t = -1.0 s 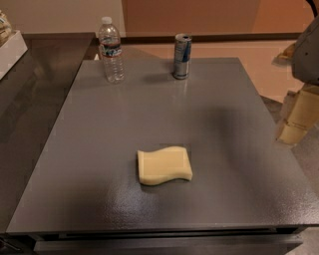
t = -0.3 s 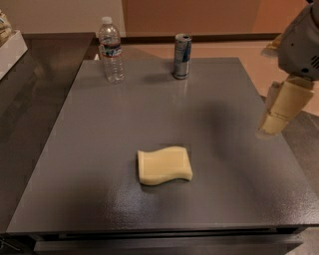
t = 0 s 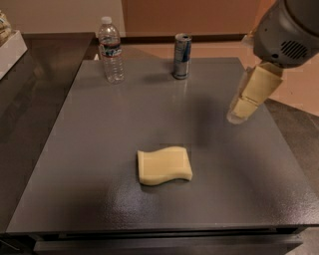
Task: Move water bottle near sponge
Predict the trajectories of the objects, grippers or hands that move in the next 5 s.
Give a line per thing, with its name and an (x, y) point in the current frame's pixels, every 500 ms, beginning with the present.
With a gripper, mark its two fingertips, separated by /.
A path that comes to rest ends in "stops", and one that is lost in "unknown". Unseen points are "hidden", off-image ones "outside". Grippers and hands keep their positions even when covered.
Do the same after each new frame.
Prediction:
clear plastic water bottle: (112, 51) (112, 51) (112, 51) (112, 51) (112, 51) (112, 51) (112, 51) (112, 51) (112, 51) (113, 50) (118, 49)
robot gripper with beige fingers: (234, 121)/(234, 106) (197, 98)/(199, 84) (164, 81)/(168, 68) (138, 72)/(142, 60) (116, 65)/(121, 53) (104, 62)/(110, 50) (92, 58)/(99, 47) (91, 56)/(98, 45) (94, 53)/(99, 44) (101, 48)/(104, 42) (106, 46)/(109, 40)

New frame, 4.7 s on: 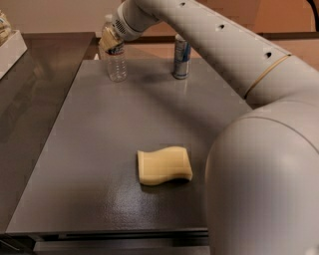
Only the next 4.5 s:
clear plastic water bottle: (114, 49) (120, 49) (134, 52) (153, 60) (171, 71) (175, 81) (178, 91) (179, 99) (176, 102) (175, 104)
robot gripper with beige fingers: (102, 47)/(105, 42) (108, 45)/(111, 40) (123, 49)/(126, 43) (143, 58)/(144, 51) (160, 71)/(162, 62) (164, 81)/(165, 72) (167, 92)/(169, 82) (168, 100)/(170, 89) (164, 104)/(167, 92) (159, 116)/(164, 95)

